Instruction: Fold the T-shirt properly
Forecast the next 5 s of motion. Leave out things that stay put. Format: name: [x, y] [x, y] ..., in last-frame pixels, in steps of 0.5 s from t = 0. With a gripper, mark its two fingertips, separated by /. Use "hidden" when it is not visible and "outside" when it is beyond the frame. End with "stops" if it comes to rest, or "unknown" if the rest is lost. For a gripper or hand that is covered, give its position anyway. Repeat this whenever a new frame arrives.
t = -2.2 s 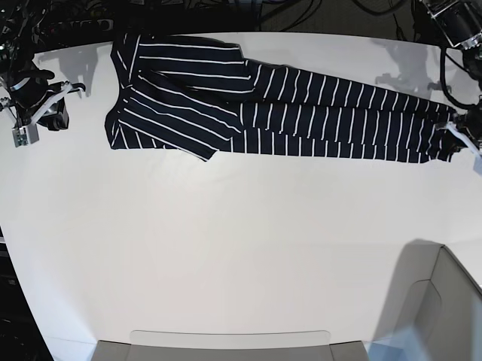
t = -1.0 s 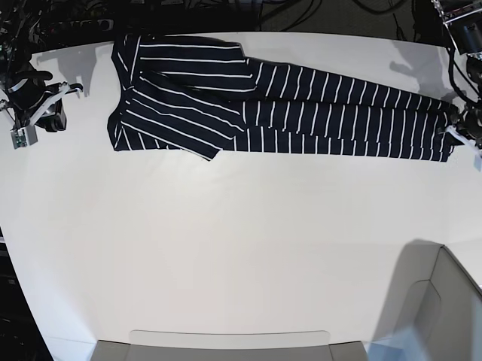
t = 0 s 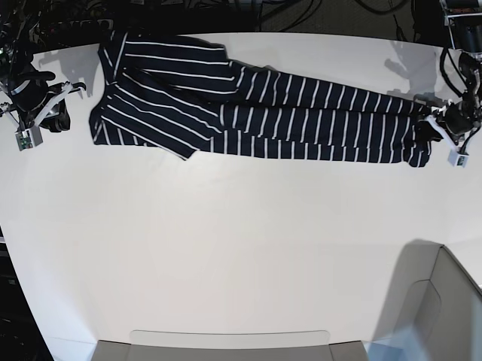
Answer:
navy striped T-shirt: [238, 108] [244, 107] [251, 106] [257, 107] [244, 105] [237, 103] [233, 102] stops
left gripper: [67, 129]/[57, 131] [65, 130]/[56, 132] [64, 131]/[54, 134] [63, 133]/[53, 135] [64, 134]/[54, 135] [69, 132]/[59, 134] [75, 130]/[65, 132] [78, 130]/[68, 132] [80, 133]/[70, 134] [84, 132]/[75, 135] [92, 129]/[83, 133]
right gripper: [418, 129]/[420, 134] [429, 127]/[431, 132] [441, 125]/[442, 130] [446, 147]/[450, 150] [381, 147]/[385, 150] [331, 137]/[336, 140] [289, 127]/[294, 129] [264, 112]/[272, 118] [273, 133]/[283, 139] [298, 171]/[307, 175] [300, 152]/[309, 156]

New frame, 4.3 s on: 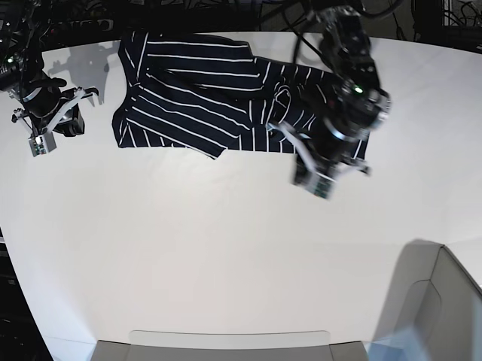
navy striped T-shirt: [231, 102] [231, 102] [231, 102] [231, 102] [231, 102] [233, 102] [255, 106] [250, 131] [152, 187] [200, 197] [218, 196]
left gripper: [81, 134]/[72, 135] [89, 130]/[80, 133] [96, 127]/[88, 131] [104, 123]/[96, 129] [129, 89]/[123, 97] [146, 88]/[141, 97] [209, 100]/[205, 108] [197, 147]/[194, 153] [77, 211]/[72, 214] [203, 258]/[199, 259] [250, 232]/[245, 235]
right gripper: [297, 179]/[307, 183] [299, 159]/[308, 164] [301, 140]/[310, 145] [303, 120]/[312, 126] [304, 120]/[313, 126] [304, 120]/[313, 126] [303, 114]/[312, 120] [317, 110]/[326, 114] [334, 112]/[343, 117] [350, 108]/[359, 111] [350, 108]/[359, 111]

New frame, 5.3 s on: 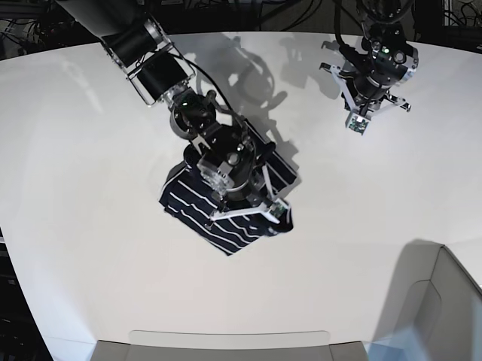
navy striped T-shirt: [230, 193] [241, 193] [251, 196] [261, 199] [271, 202] [291, 204] [310, 207] [330, 210] [357, 204] [373, 200] [373, 200]
left gripper: [273, 213]/[268, 217] [300, 162]/[285, 179] [276, 156]/[263, 169] [252, 150]/[242, 160] [228, 144]/[221, 150] [193, 142]/[185, 146] [158, 139]/[150, 142] [123, 136]/[114, 138] [118, 110]/[109, 112] [102, 76]/[93, 77] [70, 28]/[61, 30]
right gripper: [349, 108]/[359, 111] [349, 108]/[359, 111] [347, 129]/[356, 133] [345, 151]/[354, 154] [343, 172]/[352, 176] [334, 181]/[343, 185] [326, 189]/[334, 194] [318, 198]/[325, 203] [355, 165]/[365, 169] [387, 114]/[399, 116] [410, 33]/[422, 35]

